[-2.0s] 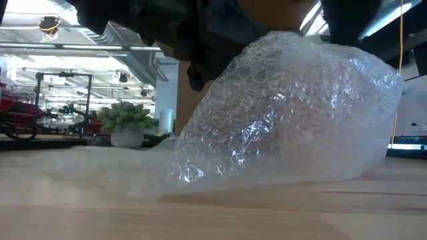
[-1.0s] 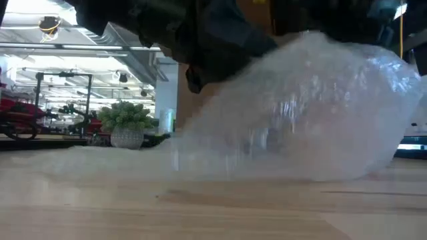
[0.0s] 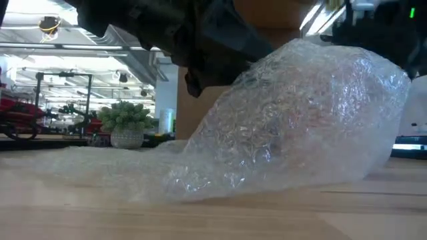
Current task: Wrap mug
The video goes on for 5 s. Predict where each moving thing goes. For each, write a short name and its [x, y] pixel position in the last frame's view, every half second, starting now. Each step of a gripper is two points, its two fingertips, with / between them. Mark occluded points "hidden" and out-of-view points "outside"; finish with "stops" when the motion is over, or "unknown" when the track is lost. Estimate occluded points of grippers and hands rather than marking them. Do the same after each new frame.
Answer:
white mug with orange pattern: [326, 113] [326, 113] [326, 113] [335, 111] [331, 112] [331, 111] [331, 111] [331, 111] [338, 111] stops
clear bubble wrap sheet: [278, 130] [278, 130] [275, 130] [264, 160] [259, 171] stops
left gripper: [281, 59]/[271, 81] [280, 60]/[271, 82] [280, 60]/[270, 83] [278, 63]/[269, 85] [276, 68]/[267, 89] [274, 71]/[265, 92] [274, 73]/[265, 93] [274, 73]/[265, 93] [274, 73]/[265, 93] [222, 68]/[219, 50] outside
right gripper: [344, 67]/[354, 68] [337, 69]/[347, 70] [335, 73]/[345, 74] [319, 75]/[329, 75] [299, 65]/[309, 63] [309, 73]/[319, 73] [306, 64]/[315, 64] [312, 67]/[322, 67] [317, 81]/[327, 81] outside outside

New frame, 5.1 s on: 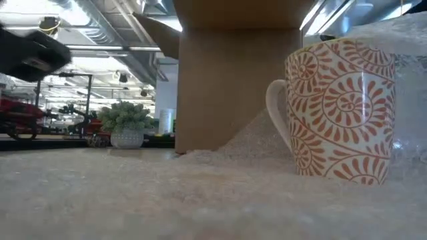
white mug with orange pattern: [336, 111] [336, 111] [333, 111] [331, 111] [330, 111] [330, 111] [331, 111] [338, 111] [338, 111] [338, 111] [345, 112]
clear bubble wrap sheet: [262, 171] [252, 163] [278, 133] [303, 102] [319, 93] [329, 99] [337, 103] [335, 103] [335, 104] [335, 103] [339, 104]
left gripper: outside outside outside [287, 27]/[279, 37] [294, 35]/[286, 45] [306, 50]/[297, 59] [310, 57]/[301, 66] [288, 34]/[276, 47] [249, 84]/[243, 90] [283, 56]/[277, 63] [309, 53]/[302, 61]
right gripper: outside outside outside outside outside outside outside [357, 43]/[367, 43] [352, 47]/[362, 47] [340, 51]/[350, 51] [340, 49]/[350, 49]

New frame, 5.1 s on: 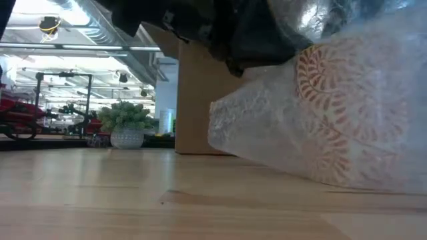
white mug with orange pattern: [347, 112] [346, 112] [337, 113] [324, 115] [310, 117] [314, 116] [315, 117] stops
clear bubble wrap sheet: [340, 105] [339, 105] [335, 105] [329, 107] [324, 108] [324, 109] [324, 107] [323, 104] [328, 105] [332, 105] [331, 103]
left gripper: [313, 55]/[306, 63] [311, 55]/[304, 63] [309, 57]/[302, 64] [307, 59]/[301, 65] [305, 61]/[299, 66] [310, 58]/[304, 64] stops
right gripper: [340, 48]/[350, 48] [339, 49]/[349, 49] [334, 52]/[343, 52] [326, 55]/[336, 54] [319, 57]/[328, 57] [324, 68]/[333, 68] [323, 59]/[332, 59] [307, 34]/[315, 33] [314, 52]/[323, 51] outside outside

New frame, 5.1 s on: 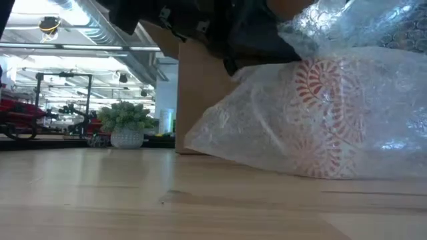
white mug with orange pattern: [318, 117] [317, 117] [313, 117] [309, 117] [306, 117] [308, 116] [312, 116] [315, 116] [318, 115] [319, 115] [322, 115]
clear bubble wrap sheet: [331, 102] [326, 103] [316, 107] [310, 107] [306, 106] [310, 107] [324, 104] [324, 104] [330, 100] [332, 100] [336, 99]
left gripper: [310, 60]/[304, 65] [310, 60]/[304, 65] [309, 60]/[303, 65] [305, 50]/[298, 56] [298, 27]/[290, 36] [303, 53]/[297, 59] stops
right gripper: outside outside [342, 64]/[353, 64] [322, 75]/[333, 75] [319, 76]/[330, 76] [318, 60]/[327, 59] [319, 48]/[327, 46] [324, 59]/[333, 58] [314, 40]/[323, 38] [306, 58]/[316, 58] [325, 64]/[335, 64]

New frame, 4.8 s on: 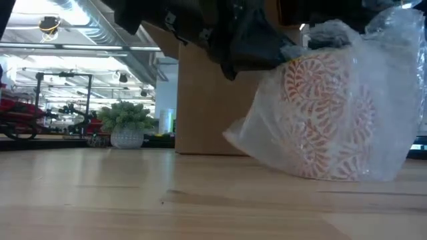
white mug with orange pattern: [322, 115] [323, 115] [323, 115] [323, 115] [331, 115] [334, 110] [311, 104] [319, 107] [319, 107] [315, 108] [310, 109]
clear bubble wrap sheet: [336, 99] [336, 99] [336, 103] [335, 103] [333, 99] [318, 87] [298, 89] [305, 90] [303, 90] [300, 91] [296, 91]
left gripper: [303, 51]/[296, 59] [303, 51]/[296, 59] [304, 51]/[297, 59] [305, 51]/[299, 58] [309, 51]/[304, 56] [302, 48]/[296, 55] [297, 39]/[289, 48] [289, 11]/[279, 22] [269, 19]/[259, 30] [261, 31]/[251, 40] [253, 42]/[243, 50]
right gripper: [324, 72]/[334, 72] [326, 53]/[336, 52] [324, 65]/[334, 65] [318, 69]/[328, 69] [307, 40]/[316, 40] [340, 40]/[350, 40] [344, 53]/[354, 53] [370, 49]/[380, 52] [367, 44]/[377, 47] [350, 46]/[361, 48] [334, 48]/[344, 49]

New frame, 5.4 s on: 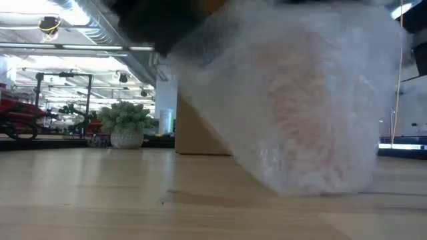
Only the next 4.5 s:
white mug with orange pattern: [307, 109] [307, 111] [320, 111] [320, 111] [334, 111] [338, 111] [342, 111] [350, 111] [362, 111] [362, 111]
clear bubble wrap sheet: [294, 91] [300, 91] [312, 89] [312, 89] [326, 86] [332, 89] [338, 91] [348, 93] [357, 95] [357, 95]
right gripper: [320, 50]/[331, 50] [316, 53]/[326, 53] [330, 37]/[340, 37] [327, 30]/[337, 30] outside outside outside outside outside outside

